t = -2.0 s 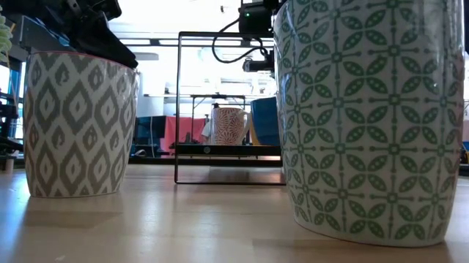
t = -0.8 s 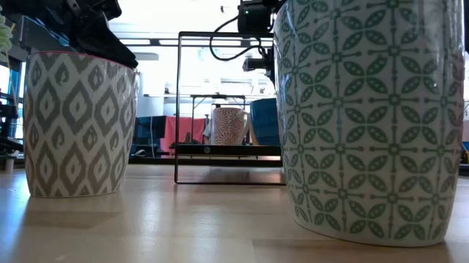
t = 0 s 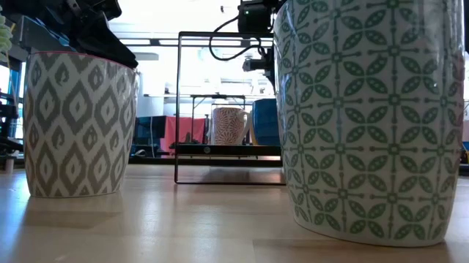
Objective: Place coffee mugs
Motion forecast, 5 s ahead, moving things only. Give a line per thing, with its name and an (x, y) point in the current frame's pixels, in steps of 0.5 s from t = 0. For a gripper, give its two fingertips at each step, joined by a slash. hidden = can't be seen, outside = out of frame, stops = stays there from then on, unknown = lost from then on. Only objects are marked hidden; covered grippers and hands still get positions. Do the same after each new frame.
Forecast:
robot's left gripper: (137, 64)/(135, 59) (137, 64)/(135, 59) (139, 61)/(137, 56) (154, 26)/(153, 20) (153, 40)/(153, 33) (130, 76)/(130, 69) (106, 105)/(105, 102) (89, 107)/(90, 105) (88, 124)/(88, 125) (93, 138)/(94, 139) (120, 121)/(120, 121)
robot's right gripper: (281, 110)/(292, 109) (272, 91)/(283, 91) (288, 42)/(296, 44) (344, 26)/(348, 31) (349, 57)/(353, 60) (352, 65)/(357, 67) (362, 70)/(365, 72) (370, 74)/(373, 75) (371, 74)/(373, 75) (375, 76)/(378, 77) (380, 86)/(382, 86)

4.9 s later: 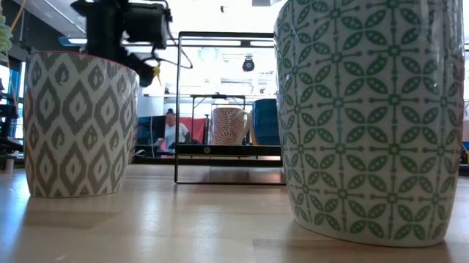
red lattice-patterned mug: (116, 135) (182, 99) (212, 109) (220, 117) (227, 116) (225, 117) (225, 117) (226, 118) (226, 119) stops
robot's left gripper: (110, 128)/(110, 128) (173, 102)/(173, 102) (203, 109)/(203, 109) (208, 119)/(208, 119) (215, 118)/(216, 118) (214, 118)/(214, 118) (214, 117)/(214, 117) (212, 119)/(212, 119) (212, 122)/(212, 122) (213, 122)/(217, 121) (215, 122)/(221, 121)

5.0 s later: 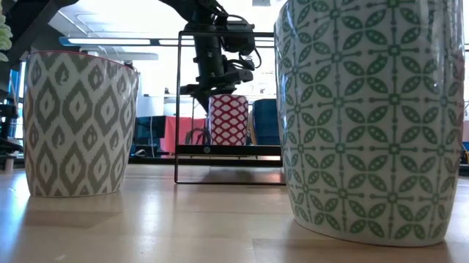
robot's left gripper: (215, 122)/(221, 121) (219, 106)/(228, 103) (198, 72)/(206, 68) (163, 19)/(168, 11) (173, 63)/(179, 58) (225, 98)/(229, 95) (231, 99)/(235, 97) (229, 100)/(233, 98) (229, 100)/(233, 98) (167, 90)/(170, 88) (105, 29)/(104, 25)
robot's right gripper: (383, 88)/(384, 88) (383, 88)/(384, 88) (384, 88)/(385, 89) (381, 87)/(383, 88) (376, 85)/(378, 86) (377, 85)/(379, 87) (377, 85)/(379, 87) (378, 85)/(379, 87) (378, 85)/(380, 87) (378, 84)/(379, 87) (391, 26)/(389, 35)

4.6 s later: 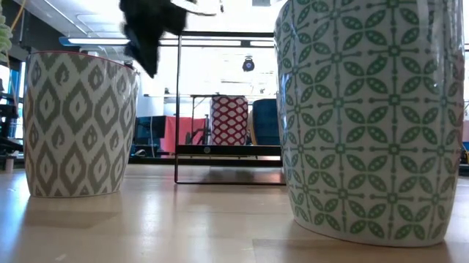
robot's left gripper: (153, 78)/(155, 75) (98, 17)/(98, 12) (85, 51)/(84, 45) (136, 25)/(135, 18) (151, 38)/(151, 31) (150, 40)/(150, 33) (149, 41)/(150, 35) (147, 45)/(148, 39) (147, 45)/(148, 39) (146, 47)/(146, 41) (141, 55)/(141, 50)
robot's right gripper: (376, 80)/(376, 83) (398, 16)/(395, 26) (404, 9)/(400, 20) (400, 23)/(396, 33) (416, 29)/(410, 42) outside/(464, 65) outside outside outside outside outside

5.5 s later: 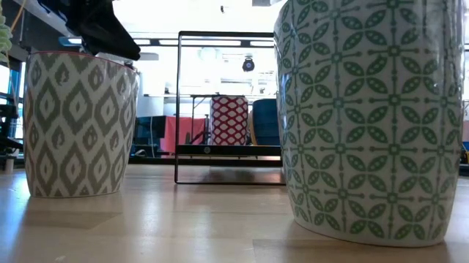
white mug with red panel: hidden hidden (292, 92) (287, 98) (283, 104) (280, 109) stops
robot's left gripper: (140, 57)/(140, 52) (131, 68)/(131, 64) stops
robot's right gripper: (391, 53)/(391, 53) (334, 61)/(334, 61) (306, 102)/(306, 102) (304, 103)/(304, 103) (310, 104)/(310, 104) (304, 116)/(304, 116) stops

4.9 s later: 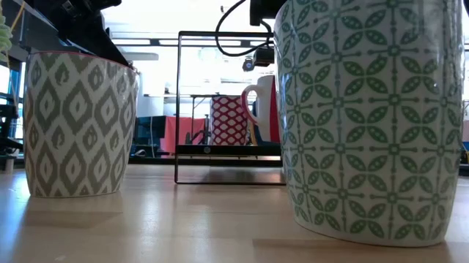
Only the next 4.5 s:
robot's left gripper: (130, 69)/(129, 66) (130, 69)/(129, 66) (130, 68)/(129, 66) (130, 68)/(129, 66) (130, 68)/(129, 66) (130, 69)/(128, 66) (127, 57)/(123, 51) (138, 59)/(136, 49) (153, 45)/(153, 34) (156, 40)/(157, 29)
robot's right gripper: (303, 116)/(303, 116) (300, 123)/(300, 123) (300, 124)/(302, 124) (287, 118)/(299, 119) (289, 99)/(300, 101) (266, 50)/(275, 54) (304, 4)/(309, 8) (336, 25)/(341, 30) (369, 43)/(369, 50) (397, 11)/(389, 22)

